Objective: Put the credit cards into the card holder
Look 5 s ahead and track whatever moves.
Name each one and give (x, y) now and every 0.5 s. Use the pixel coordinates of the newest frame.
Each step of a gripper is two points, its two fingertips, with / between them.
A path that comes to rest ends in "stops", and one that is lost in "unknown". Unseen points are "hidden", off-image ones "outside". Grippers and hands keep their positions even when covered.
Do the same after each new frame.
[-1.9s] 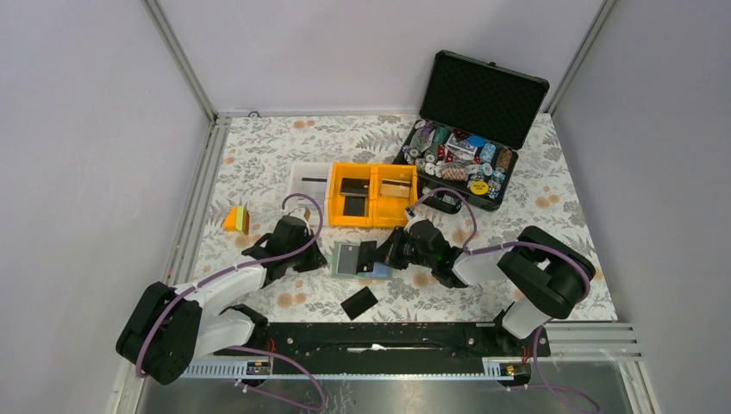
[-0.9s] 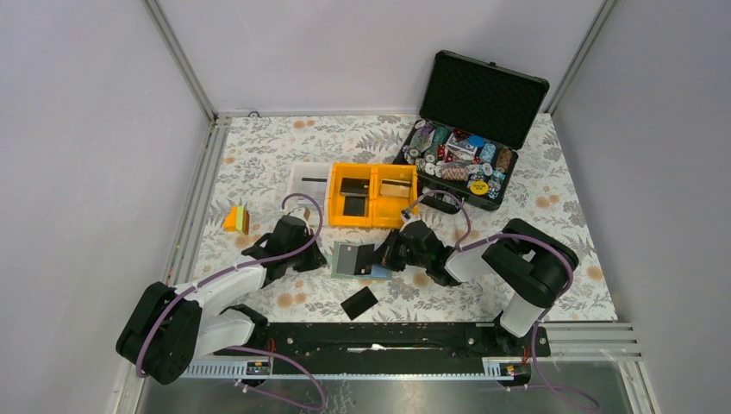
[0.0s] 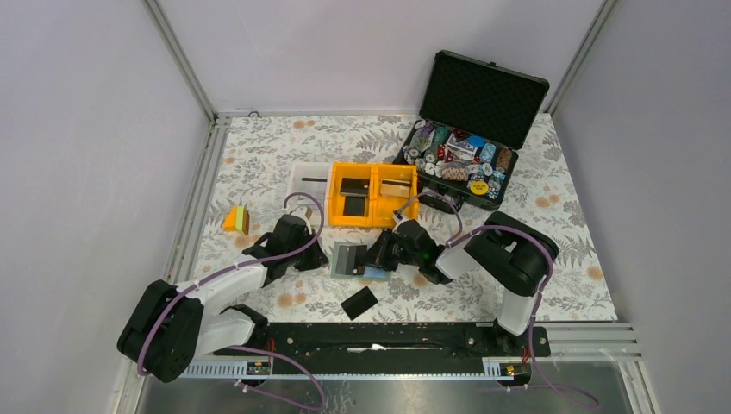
robot's left gripper: (326, 260)/(327, 260) (326, 261)/(327, 261) (326, 261)/(327, 261) (328, 261)/(329, 261) (332, 261)/(333, 261) (330, 260)/(331, 260) (327, 260)/(328, 259) (319, 258)/(330, 256) (287, 229)/(316, 220) (239, 200)/(269, 185) (254, 204)/(275, 187)
robot's right gripper: (358, 260)/(358, 260) (358, 256)/(365, 258) (364, 256)/(371, 256) (356, 256)/(361, 257) (347, 255)/(354, 255) (345, 255)/(352, 257) (342, 257)/(351, 260) (350, 234)/(368, 236) (370, 219)/(395, 211) (326, 206)/(344, 190) (304, 206)/(317, 187)

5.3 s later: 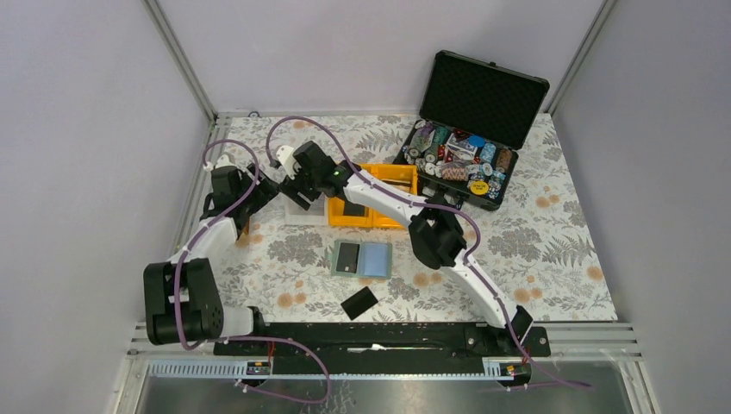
white plastic bin: (307, 193) (307, 193) (307, 193) (311, 196) (317, 206) stops
orange double bin: (372, 196) (372, 196) (372, 196) (376, 196) (383, 201) stops
robot's left gripper: (263, 199)/(279, 185) (271, 200)/(285, 188) (286, 195)/(291, 191) (290, 194)/(292, 192) (298, 206)/(300, 204) (296, 204)/(301, 200) stops
robot's right gripper: (297, 202)/(308, 182) (303, 201)/(315, 180) (302, 201)/(313, 179) (305, 202)/(311, 186) (315, 213)/(320, 201) (316, 213)/(323, 196) (314, 214)/(320, 194) (313, 208)/(316, 199) (316, 219)/(318, 211) (315, 217)/(319, 201) (312, 215)/(317, 197)

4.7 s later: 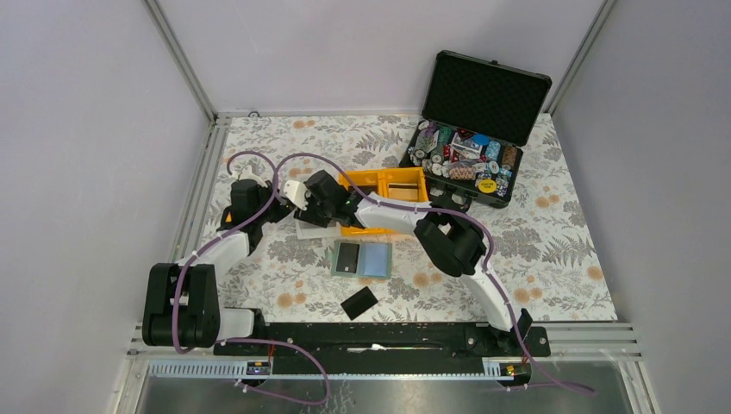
robot's left gripper: (296, 202)/(297, 200) (296, 202)/(297, 200) (293, 205)/(295, 204) (293, 205)/(295, 204) (294, 205)/(296, 204) (293, 205)/(295, 203) (294, 205)/(295, 204) (278, 193)/(288, 187) (281, 222)/(295, 212) (293, 224)/(301, 219) (296, 219)/(300, 217)

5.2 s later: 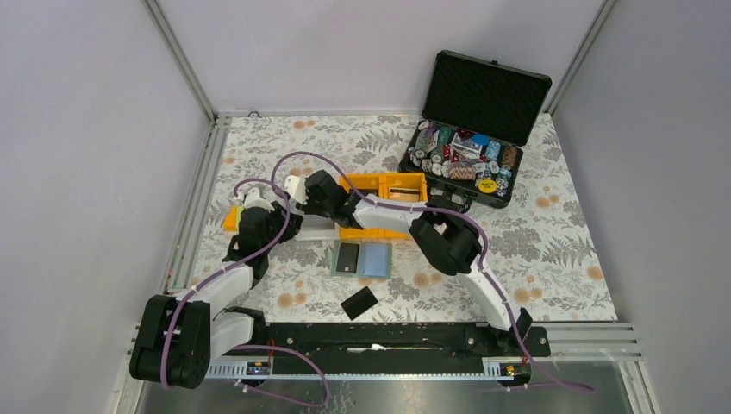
silver credit card: hidden hidden hidden hidden hidden hidden hidden (328, 191) (327, 197) (326, 204) (328, 208)
silver card with black stripe: hidden hidden hidden hidden hidden hidden hidden (326, 192) (324, 198) (324, 205) (326, 209)
robot's left gripper: (295, 219)/(300, 217) (295, 219)/(300, 217) (294, 219)/(298, 217) (293, 219)/(298, 217) (293, 219)/(298, 217) (292, 221)/(296, 219) (281, 216)/(296, 209) (294, 205)/(315, 200) (315, 201)/(326, 200) (320, 200)/(320, 200) (323, 205)/(324, 206)
robot's right gripper: (317, 203)/(321, 192) (316, 202)/(319, 192) (316, 199)/(320, 190) (321, 190)/(323, 182) (318, 191)/(319, 184) (316, 193)/(316, 193) (317, 179)/(317, 179) (340, 181)/(340, 181) (326, 198)/(326, 198) (328, 201)/(328, 201) (331, 207)/(332, 202)

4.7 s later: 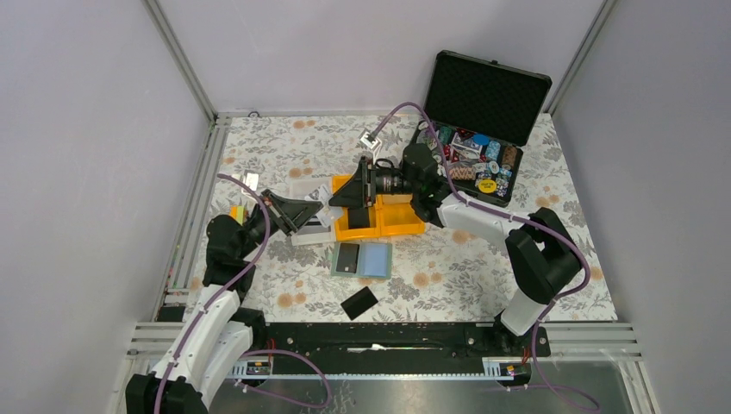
silver credit card: (327, 206) (330, 210) (331, 214) (333, 219) (333, 222) (333, 223) (333, 224) (332, 225) stops
silver card with black stripe: (324, 207) (327, 211) (329, 215) (330, 220) (330, 223) (330, 224) (330, 225) (329, 226) stops
robot's left gripper: (321, 202)/(321, 202) (325, 207)/(325, 207) (325, 209)/(325, 209) (325, 217)/(325, 217) (326, 221)/(326, 221) (326, 220)/(326, 220) (326, 219)/(326, 220) (326, 219)/(326, 220) (326, 223)/(326, 224) stops
robot's right gripper: (329, 202)/(331, 198) (332, 208)/(332, 205) (333, 207)/(333, 204) (335, 200)/(334, 199) (335, 200)/(335, 199) (339, 199)/(338, 196) (336, 205)/(336, 201) (333, 205)/(333, 205) (335, 207)/(334, 206) (333, 211)/(333, 211) (330, 220)/(329, 220)

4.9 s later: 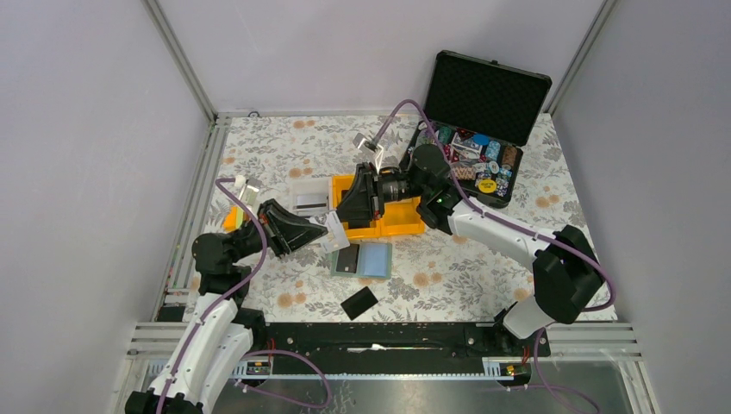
silver credit card: (331, 231) (332, 229) (331, 208) (328, 193) (337, 189) (350, 191) (361, 215) (372, 238) (382, 249) (388, 248) (388, 245)
silver card with black stripe: (328, 232) (329, 230) (328, 209) (326, 195) (330, 235) (342, 250) stops
robot's left gripper: (327, 226)/(327, 226) (327, 222)/(327, 223) (325, 203)/(326, 203) (319, 189)/(320, 190) (310, 183)/(310, 183) (302, 185)/(305, 185) (313, 206)/(329, 205) (317, 241)/(335, 238) (333, 247)/(348, 240) (338, 249)/(349, 240) (329, 253)/(337, 244)
robot's right gripper: (330, 220)/(330, 219) (332, 216)/(332, 216) (331, 198)/(331, 198) (330, 184)/(330, 184) (337, 178)/(337, 178) (350, 178)/(350, 178) (366, 197)/(366, 197) (372, 239)/(372, 239) (385, 237)/(385, 237) (391, 237)/(391, 237) (392, 236)/(392, 236)

